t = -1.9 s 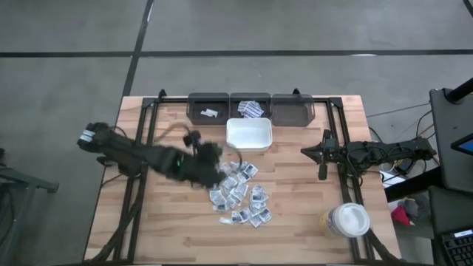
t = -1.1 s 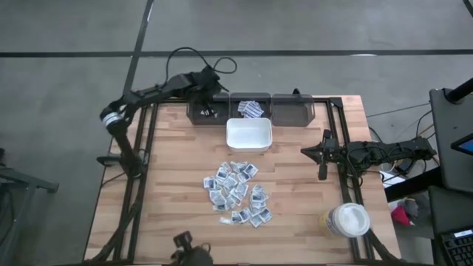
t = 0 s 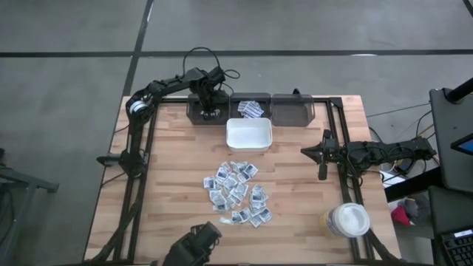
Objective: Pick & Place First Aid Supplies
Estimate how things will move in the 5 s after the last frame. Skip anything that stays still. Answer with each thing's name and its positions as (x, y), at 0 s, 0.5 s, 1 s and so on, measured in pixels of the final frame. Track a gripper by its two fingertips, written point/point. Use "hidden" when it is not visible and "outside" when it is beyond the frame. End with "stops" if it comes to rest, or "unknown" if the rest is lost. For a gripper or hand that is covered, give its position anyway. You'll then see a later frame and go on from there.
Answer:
robot's left gripper: (213, 110)/(213, 110) (214, 113)/(214, 113) (213, 113)/(214, 114) (208, 104)/(209, 108) (209, 113)/(212, 116) (224, 165)/(226, 170) (237, 216)/(237, 222) (232, 220)/(232, 226) (231, 218)/(231, 222) (229, 220)/(230, 224) (228, 220)/(228, 224)

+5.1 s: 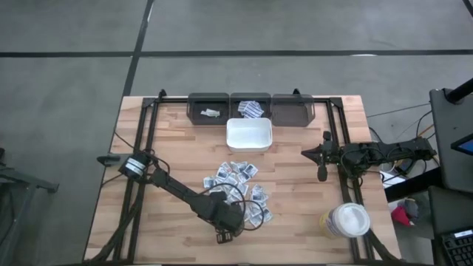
robot's left gripper: (228, 221)/(228, 224) (225, 231)/(225, 232) (236, 210)/(236, 210) (230, 128)/(230, 128) (209, 94)/(209, 94) (206, 105)/(206, 105) (206, 108)/(206, 109) (205, 104)/(207, 109) (216, 126)/(218, 131) (226, 176)/(228, 182) (227, 197)/(228, 203)

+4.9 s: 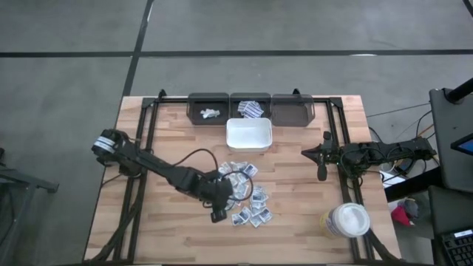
square alcohol wipe packet: hidden hidden hidden hidden hidden hidden hidden (227, 198) (235, 172) (244, 142) (247, 128)
robot's left gripper: (229, 198)/(230, 204) (223, 196)/(224, 202) (223, 196)/(224, 201) (223, 199)/(224, 205) (222, 199)/(223, 205) (224, 197)/(224, 200) (224, 198)/(224, 198) (226, 197)/(226, 197) (246, 184)/(246, 184) (240, 134)/(240, 134) (246, 118)/(246, 118)

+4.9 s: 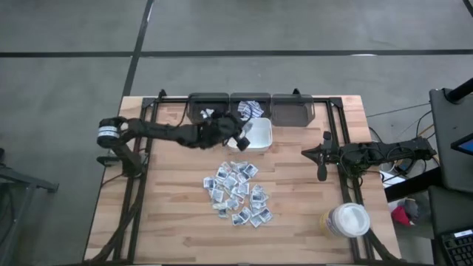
square alcohol wipe packet: (247, 128) hidden hidden hidden hidden hidden hidden (250, 138) stops
robot's left gripper: (245, 120)/(245, 120) (253, 124)/(253, 124) (253, 131)/(253, 131) (253, 123)/(253, 128) (223, 148)/(226, 154) (216, 179)/(218, 185) (206, 180)/(208, 186) (211, 183)/(213, 189) (209, 181)/(210, 187) (209, 183)/(210, 189) (210, 187)/(210, 187)

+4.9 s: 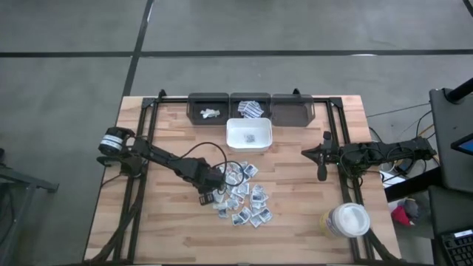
square alcohol wipe packet: (217, 194) (218, 190) (238, 163) hidden hidden hidden hidden hidden (250, 140) stops
robot's left gripper: (210, 185)/(211, 187) (207, 188)/(207, 188) (241, 170)/(241, 170) (246, 129)/(246, 129) (248, 137)/(248, 137) (250, 137)/(250, 138) (236, 136)/(237, 142) (227, 158)/(230, 163) (215, 171)/(219, 175) (208, 178)/(211, 181) (208, 178)/(212, 182)

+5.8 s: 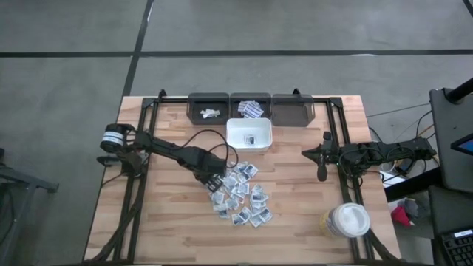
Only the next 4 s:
square alcohol wipe packet: hidden hidden hidden (250, 129) hidden hidden hidden hidden (248, 140)
robot's left gripper: (210, 179)/(210, 179) (210, 180)/(210, 180) (241, 140)/(241, 140) (245, 124)/(245, 124) (247, 133)/(247, 133) (245, 136)/(245, 136) (243, 133)/(247, 137) (247, 154)/(247, 160) (254, 162)/(252, 168)

